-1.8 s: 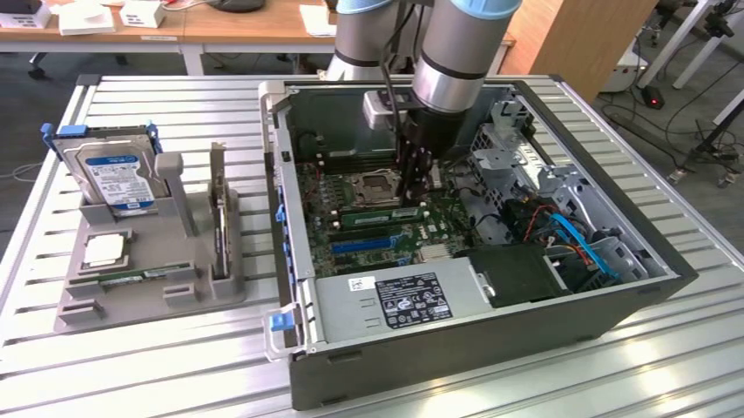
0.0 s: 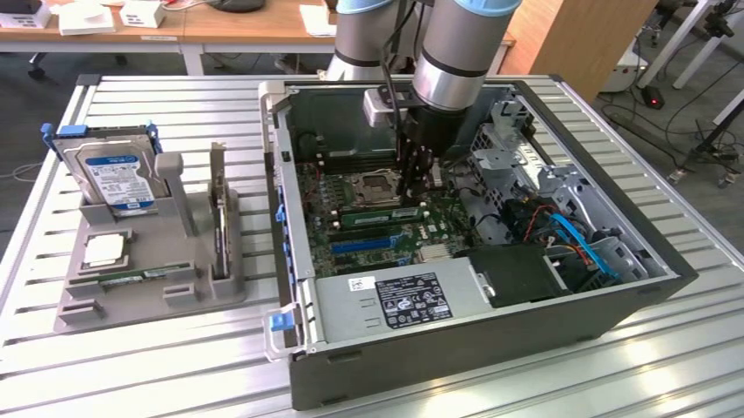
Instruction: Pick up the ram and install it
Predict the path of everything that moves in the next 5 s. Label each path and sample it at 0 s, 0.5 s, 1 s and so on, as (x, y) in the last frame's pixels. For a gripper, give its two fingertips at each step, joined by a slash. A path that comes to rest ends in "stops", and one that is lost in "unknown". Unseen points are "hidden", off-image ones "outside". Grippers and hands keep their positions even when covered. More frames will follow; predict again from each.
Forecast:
gripper: (403, 195)/(406, 202) (404, 197)/(405, 199) (405, 198)/(405, 198) (405, 198)/(405, 198) (402, 199)/(402, 199) (397, 199)/(397, 199) (392, 200)/(392, 200) (376, 201)/(376, 201) (371, 202)/(371, 202) (364, 203)/(364, 203) (360, 203)/(360, 203)

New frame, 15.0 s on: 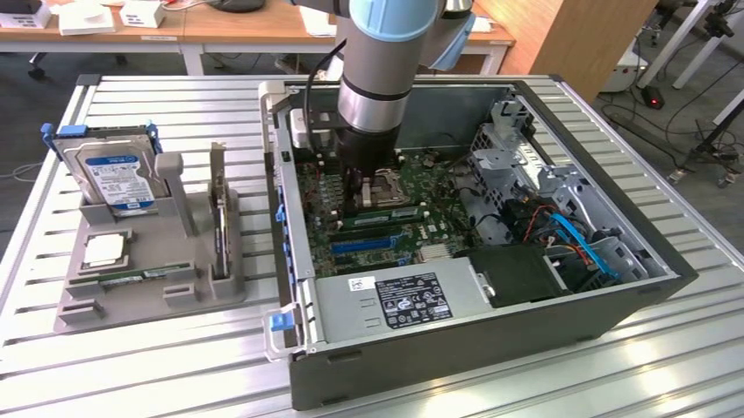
gripper: (349, 215)/(349, 215) (349, 214)/(349, 214) (349, 212)/(349, 212) (349, 210)/(349, 210) (349, 210)/(349, 210) (350, 210)/(350, 210) (353, 210)/(353, 210) (359, 209)/(359, 209) (367, 208)/(367, 208) (374, 207)/(374, 207) (380, 207)/(380, 207)

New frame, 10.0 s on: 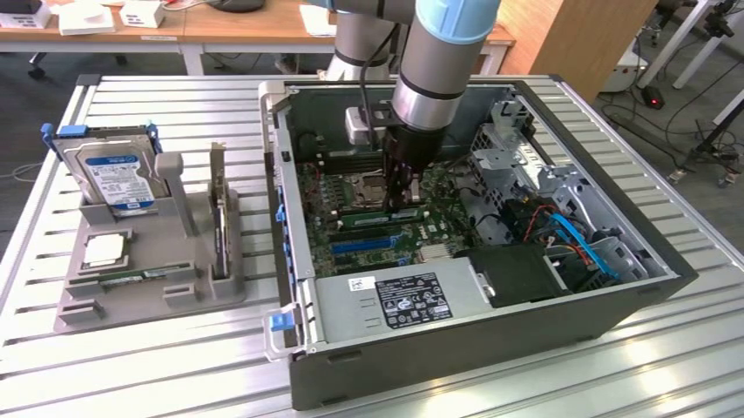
gripper: (389, 211)/(389, 211) (389, 211)/(389, 211) (390, 210)/(390, 210) (390, 208)/(390, 208) (390, 207)/(390, 207) (392, 207)/(392, 207) (398, 206)/(398, 206) (404, 206)/(404, 206) (410, 205)/(410, 205) stops

